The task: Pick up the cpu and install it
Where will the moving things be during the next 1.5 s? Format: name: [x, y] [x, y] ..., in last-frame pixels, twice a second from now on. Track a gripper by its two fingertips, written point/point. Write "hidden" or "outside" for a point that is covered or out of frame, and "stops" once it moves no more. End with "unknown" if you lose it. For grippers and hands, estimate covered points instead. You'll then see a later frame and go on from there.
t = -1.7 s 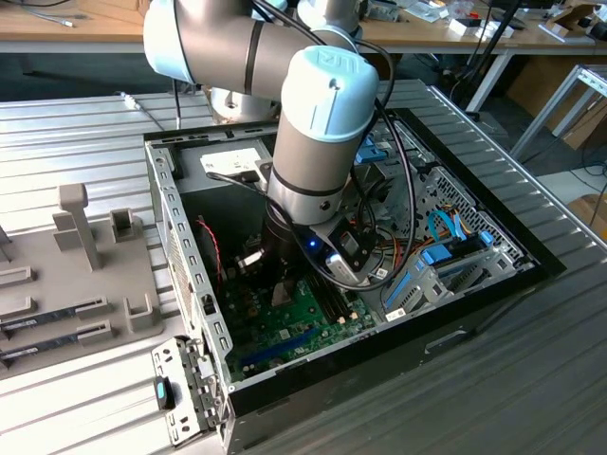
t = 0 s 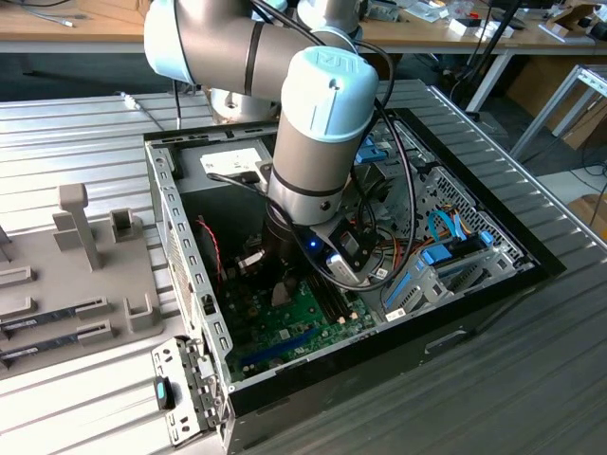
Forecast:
gripper: [291, 292]/[268, 300] [292, 289]/[269, 297] [295, 283]/[271, 291] [297, 277]/[272, 285]

